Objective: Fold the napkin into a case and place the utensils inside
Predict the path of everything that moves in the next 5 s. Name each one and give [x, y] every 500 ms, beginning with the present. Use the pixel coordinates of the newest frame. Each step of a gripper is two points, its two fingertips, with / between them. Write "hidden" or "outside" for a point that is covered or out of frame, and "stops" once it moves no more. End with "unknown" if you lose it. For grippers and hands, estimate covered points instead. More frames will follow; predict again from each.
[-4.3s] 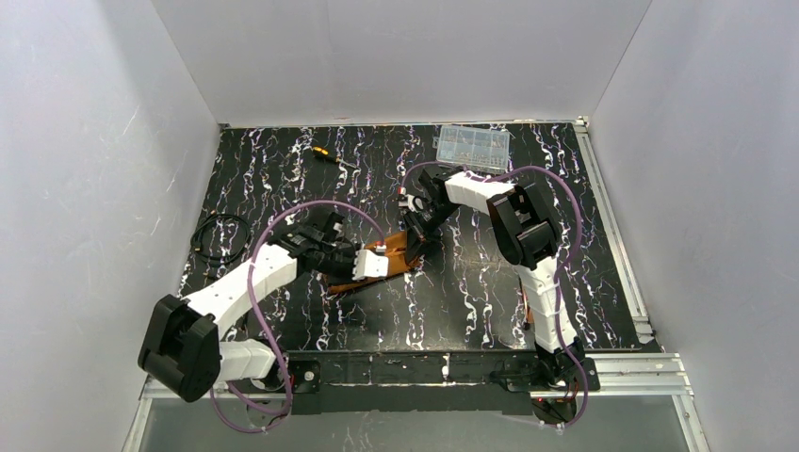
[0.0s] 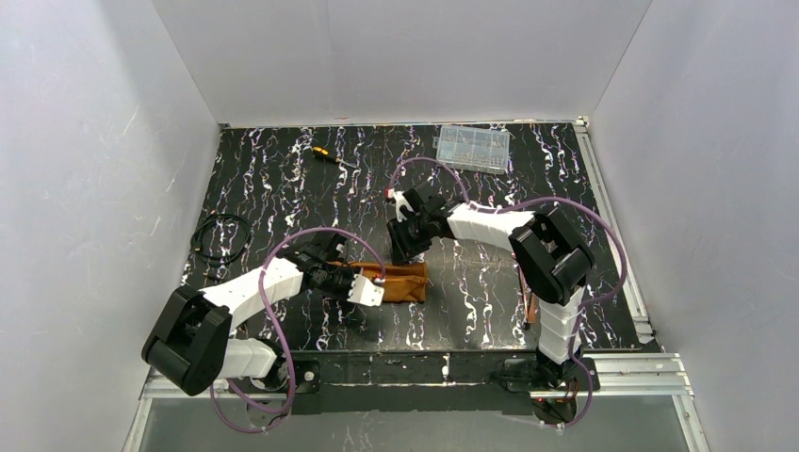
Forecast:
left gripper: [340, 300]/[343, 292] [340, 298]/[344, 290] [340, 296]/[344, 289] [340, 294]/[344, 287] [340, 292]/[345, 285] [340, 290]/[345, 283] [340, 287]/[346, 282] [340, 285]/[346, 280] stops
right gripper: [403, 263]/[396, 260] [403, 266]/[394, 262] [402, 269]/[393, 264] [402, 272]/[392, 266] [401, 275]/[390, 268] [401, 278]/[389, 270] [400, 280]/[388, 273] [400, 283]/[386, 275] [399, 286]/[385, 277] stops

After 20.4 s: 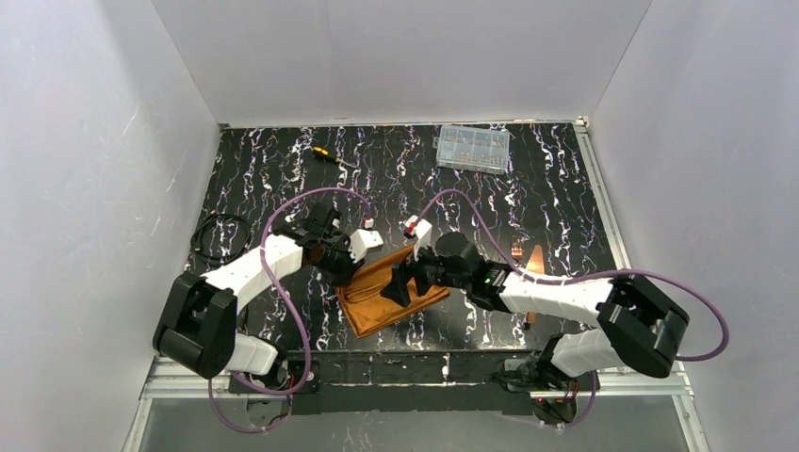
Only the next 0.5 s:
right gripper: [404, 306]/[382, 293] [407, 276]/[392, 261]

